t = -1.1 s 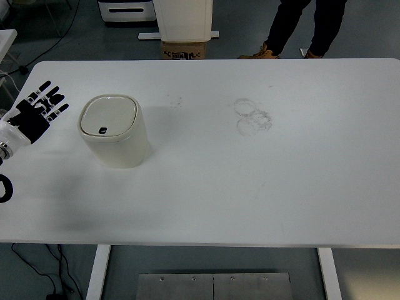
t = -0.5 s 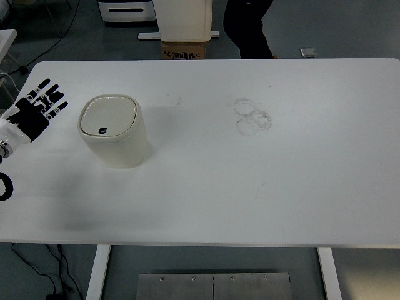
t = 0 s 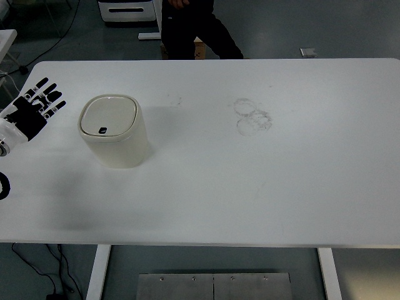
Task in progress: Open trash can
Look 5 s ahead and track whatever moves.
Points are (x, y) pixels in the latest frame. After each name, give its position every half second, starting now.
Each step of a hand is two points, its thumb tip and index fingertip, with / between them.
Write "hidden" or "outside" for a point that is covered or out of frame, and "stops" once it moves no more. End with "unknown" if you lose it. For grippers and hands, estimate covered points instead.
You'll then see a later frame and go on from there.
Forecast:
black and white robot hand: (61, 94)/(66, 102) (62, 95)/(66, 104) (58, 85)/(60, 92) (74, 87)/(74, 93) (84, 106)/(94, 95) (81, 129)/(106, 85) (91, 138)/(123, 95) (88, 145)/(120, 102) (89, 147)/(122, 104) stops

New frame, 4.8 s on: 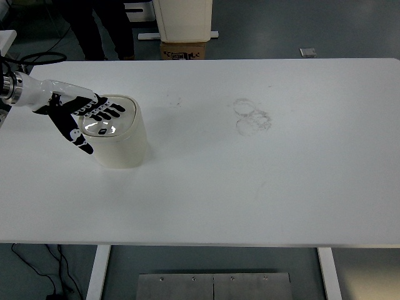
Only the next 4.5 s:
cream trash can lid: (109, 117) (107, 108) (105, 87) (105, 83) stops
black and white robot hand: (92, 152)/(124, 111) (90, 140)/(122, 97) (90, 109)/(117, 62) (71, 88)/(90, 54) (48, 70)/(59, 54) (26, 54)/(28, 54) (19, 67)/(23, 72) (14, 79)/(20, 89) (27, 81)/(32, 89) (34, 79)/(41, 88)

